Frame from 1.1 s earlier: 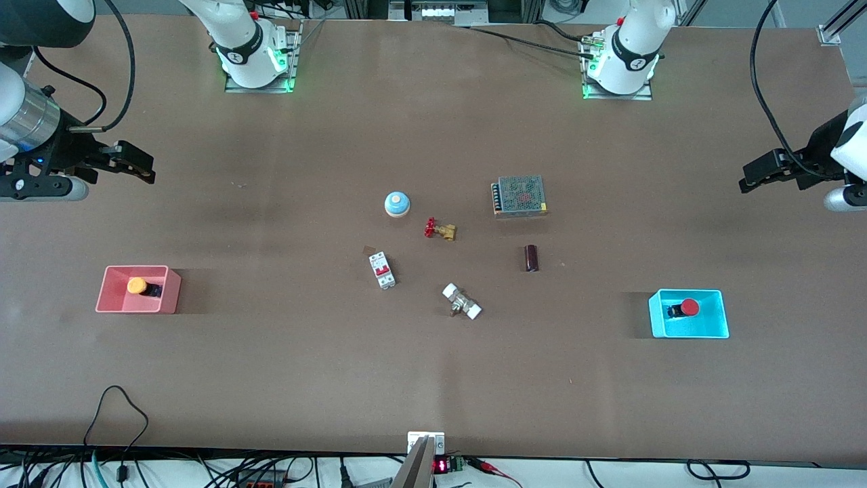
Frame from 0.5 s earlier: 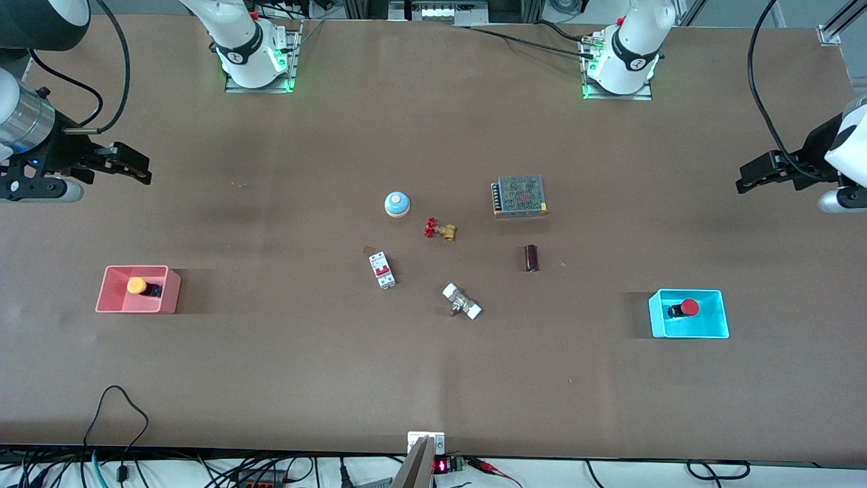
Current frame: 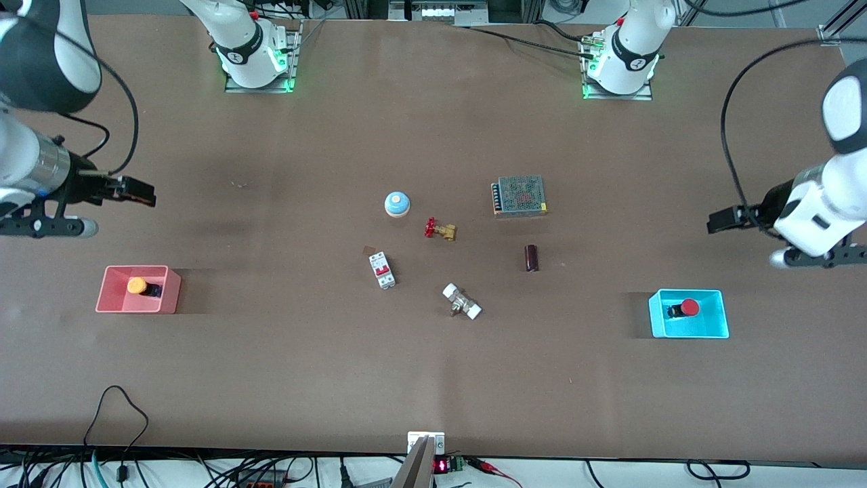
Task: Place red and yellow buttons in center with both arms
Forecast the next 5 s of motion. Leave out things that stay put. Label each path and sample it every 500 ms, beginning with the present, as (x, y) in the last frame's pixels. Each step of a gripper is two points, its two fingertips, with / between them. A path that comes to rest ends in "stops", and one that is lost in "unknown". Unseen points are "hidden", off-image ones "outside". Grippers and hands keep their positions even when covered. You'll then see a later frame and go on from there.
red push button: (684, 309) (684, 309) (684, 309) (684, 309) (684, 309) (684, 309) (684, 309) (685, 309) (688, 308) (688, 286) (672, 267)
robot's left gripper: (709, 229)/(755, 227) (687, 278)/(728, 275) (687, 301)/(726, 298) (681, 307)/(719, 304) (672, 308)/(709, 307) (669, 310)/(705, 309) (667, 309)/(697, 308) (674, 312)/(690, 311) (678, 315)/(695, 315) (694, 308)/(713, 308) (633, 245)/(651, 246)
robot's right gripper: (102, 203)/(151, 204) (98, 255)/(144, 255) (94, 288)/(139, 285) (103, 288)/(145, 287) (108, 286)/(148, 282) (116, 288)/(154, 283) (118, 289)/(157, 284) (119, 290)/(157, 285) (124, 292)/(157, 287) stops

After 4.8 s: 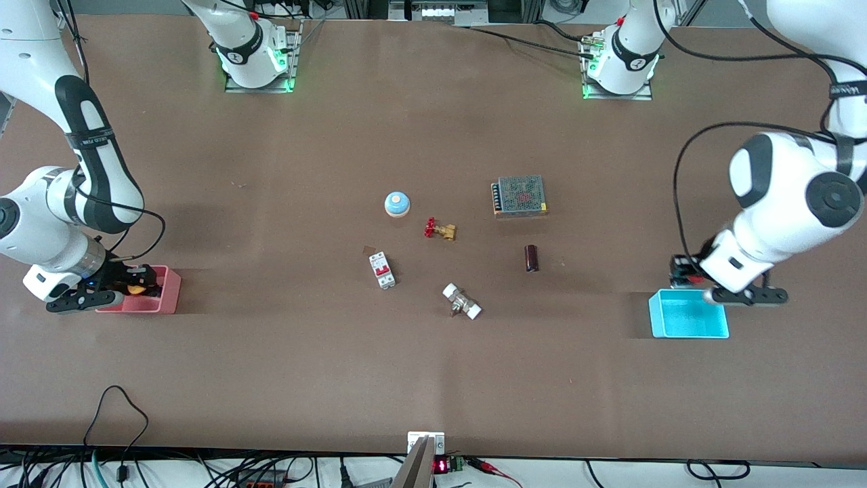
yellow push button: (144, 287) (139, 286) (134, 284) (132, 275) (154, 242) (232, 239) (253, 249) (273, 259) (283, 263) stops
red push button: (688, 275) (655, 258) (622, 241) (595, 228) stops
robot's left gripper: (672, 275)/(690, 276) (609, 231)/(626, 232) (593, 230)/(608, 231) (586, 231)/(601, 232) (583, 232)/(600, 232) (580, 235)/(615, 237) (646, 258)/(687, 256) (704, 250)/(749, 246) (739, 229)/(786, 226) (735, 213)/(784, 211) (743, 203)/(794, 201)
robot's right gripper: (129, 291)/(154, 288) (133, 291)/(151, 288) (135, 290)/(150, 288) (113, 279)/(129, 276) (145, 243)/(162, 241) (227, 241)/(244, 241) (258, 252)/(273, 253) (269, 260)/(283, 260) (276, 267)/(290, 267) (279, 268)/(293, 267) (273, 267)/(299, 265)

